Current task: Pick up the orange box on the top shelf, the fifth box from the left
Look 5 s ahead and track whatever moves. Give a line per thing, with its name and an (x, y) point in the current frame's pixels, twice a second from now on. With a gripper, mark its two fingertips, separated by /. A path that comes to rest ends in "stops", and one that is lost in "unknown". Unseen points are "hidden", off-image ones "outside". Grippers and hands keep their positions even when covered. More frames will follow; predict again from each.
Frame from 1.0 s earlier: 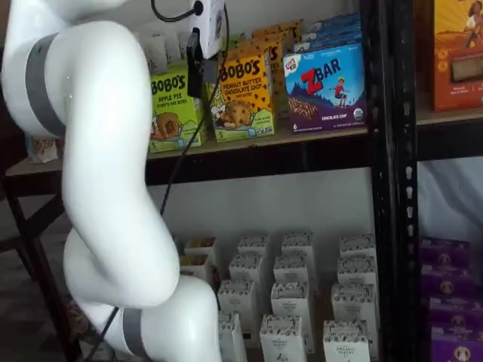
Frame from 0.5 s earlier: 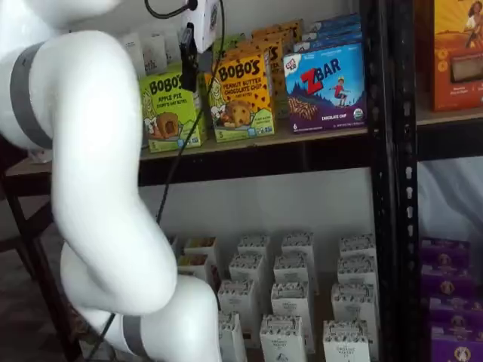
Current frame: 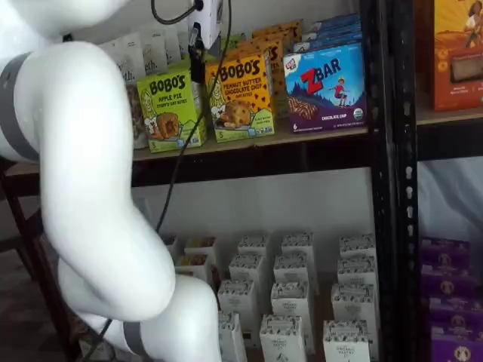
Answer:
gripper: (200, 80)/(214, 55) (214, 74)/(227, 46) (223, 72)/(236, 45) (230, 77)/(242, 52) (230, 71)/(242, 45) (244, 75)/(253, 50) (246, 82)/(255, 62) (244, 82)/(253, 64) (242, 85)/(251, 67) (243, 88)/(252, 70) (243, 88)/(251, 72)

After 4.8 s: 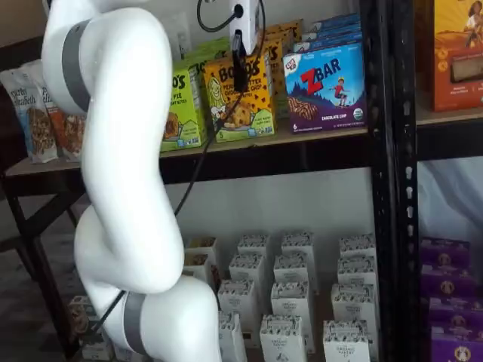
orange Bobo's peanut butter chocolate chip box: (240, 97) (239, 98) (239, 98) (239, 98) (239, 98) (239, 98) (239, 98) (238, 98) (235, 96) (225, 95) (215, 102)
gripper: (243, 88)/(252, 70) (244, 87)/(251, 73) (243, 88)/(250, 74) (243, 88)/(250, 73) (243, 87)/(250, 74) (244, 87)/(250, 74) (243, 87)/(249, 75) (244, 87)/(248, 78) (241, 85)/(245, 77) (229, 81)/(234, 73) (218, 89)/(224, 81)

